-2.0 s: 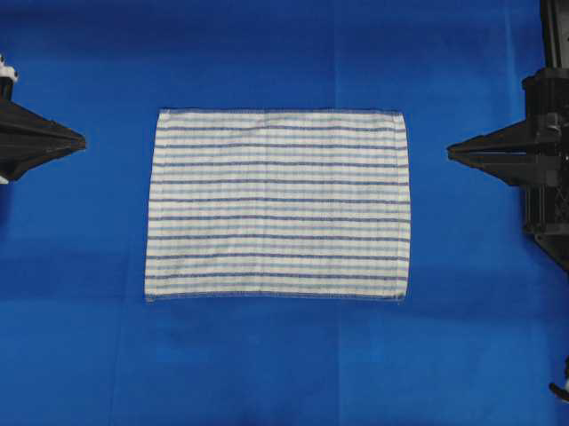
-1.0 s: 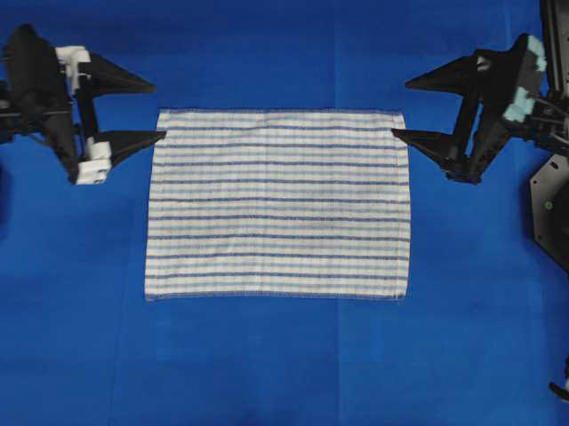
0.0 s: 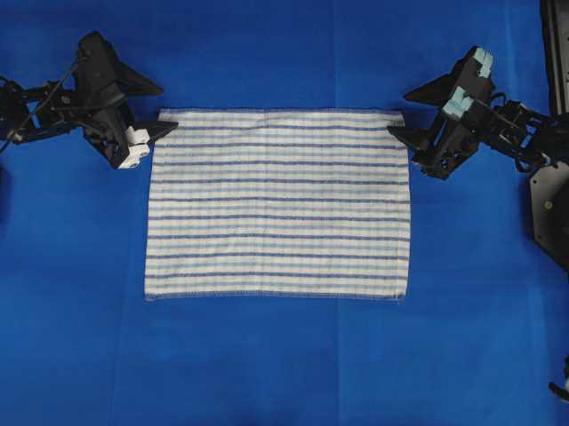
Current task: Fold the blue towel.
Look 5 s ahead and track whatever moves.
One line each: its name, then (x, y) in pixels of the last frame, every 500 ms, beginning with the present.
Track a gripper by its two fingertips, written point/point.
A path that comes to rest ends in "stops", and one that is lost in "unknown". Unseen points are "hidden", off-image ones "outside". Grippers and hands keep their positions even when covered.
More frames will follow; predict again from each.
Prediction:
blue-striped white towel: (278, 204) (278, 203) (279, 201) (280, 199) (280, 206) (279, 229) (278, 244) (278, 249) stops
robot's left gripper: (159, 90)/(177, 128) (164, 100)/(174, 121) (169, 120)/(171, 125) (167, 113)/(169, 119) (172, 135)/(173, 141) (163, 189)/(163, 195) (161, 245)/(160, 252) (161, 260)/(160, 269) (163, 234)/(157, 281) (170, 179)/(172, 224) (173, 183)/(177, 218)
robot's right gripper: (392, 128)/(411, 101) (395, 131)/(403, 120) (397, 124)/(399, 122) (402, 114)/(404, 112) (398, 133)/(399, 131) (404, 187)/(404, 185) (408, 237)/(408, 235) (396, 265)/(396, 259) (393, 286)/(398, 236) (388, 224)/(403, 179) (380, 224)/(397, 183)

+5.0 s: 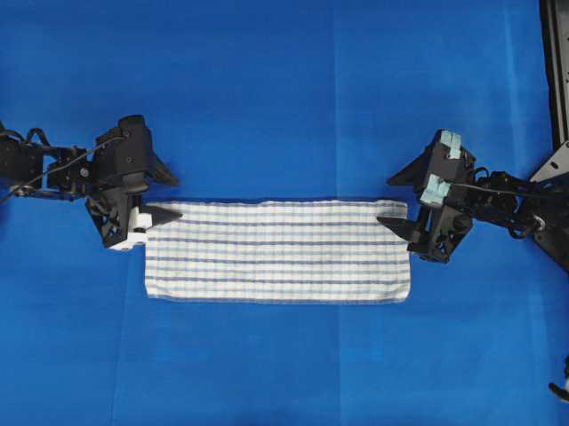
blue-striped white towel: (277, 252) (277, 248) (277, 236) (281, 207) (284, 182) (310, 176) (336, 169) (328, 172) (316, 176) (300, 178) (281, 179)
robot's left gripper: (173, 183)/(177, 218) (175, 201)/(176, 205) (169, 195)/(169, 200) (171, 209)/(171, 214) (236, 246)/(236, 251) (317, 273)/(318, 278) (358, 281)/(358, 286) (346, 280)/(346, 285) (329, 283)/(329, 288) (298, 284)/(298, 296) (245, 253)/(248, 282)
robot's right gripper: (380, 224)/(397, 184) (386, 211)/(387, 211) (390, 202)/(391, 201) (396, 189)/(396, 188) (362, 125)/(363, 124) (336, 71)/(337, 70) (329, 50)/(330, 49) (330, 53)/(331, 52) (313, 62)/(313, 61) (281, 67)/(282, 66) (246, 70)/(248, 67)

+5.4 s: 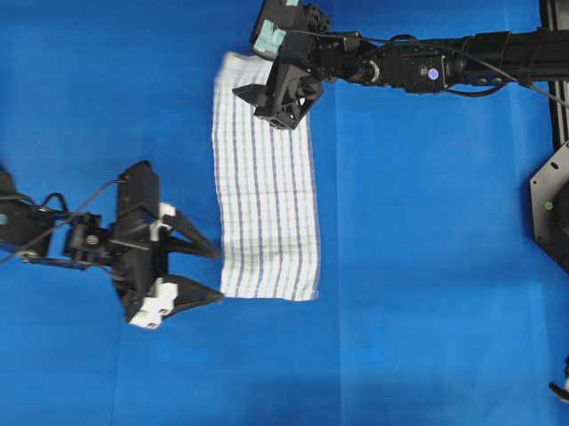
blue-striped white towel: (266, 180) (265, 178) (265, 178) (265, 178) (265, 178) (265, 177) (264, 172) (262, 161) (260, 153) (261, 159) (262, 201)
robot's left gripper: (216, 251)/(220, 299) (197, 217)/(199, 267) (215, 134)/(225, 186) (214, 66)/(232, 116) (214, 40)/(238, 82) (221, 47)/(242, 83) (231, 65)/(235, 71) (237, 38)/(241, 44) (240, 32)/(243, 38) (243, 52)/(246, 59) (239, 147)/(239, 155)
robot's right gripper: (232, 91)/(256, 45) (271, 85)/(295, 33) (324, 88)/(350, 35) (306, 80)/(334, 29) (283, 78)/(311, 34) (278, 86)/(303, 45) (285, 66)/(286, 64) (288, 60)/(289, 58) (290, 47)/(291, 46) (298, 63)/(300, 61) (300, 146)/(300, 144)

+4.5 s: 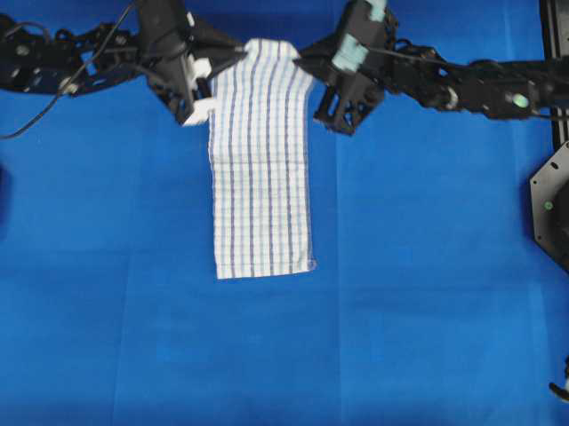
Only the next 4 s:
blue-striped white towel: (261, 158) (262, 201) (262, 210) (262, 216) stops
robot's left gripper: (244, 50)/(246, 57) (239, 144)/(240, 152) (238, 212)/(237, 221) (240, 234)/(240, 241) (238, 233)/(237, 249) (226, 221)/(218, 284) (171, 202)/(157, 270) (108, 181)/(91, 249) (81, 170)/(66, 232)
robot's right gripper: (298, 62)/(299, 60) (300, 144)/(301, 142) (300, 206)/(301, 204) (302, 223)/(303, 221) (297, 242)/(308, 208) (300, 249)/(314, 193) (357, 231)/(364, 167) (441, 215)/(442, 152) (448, 209)/(451, 154)

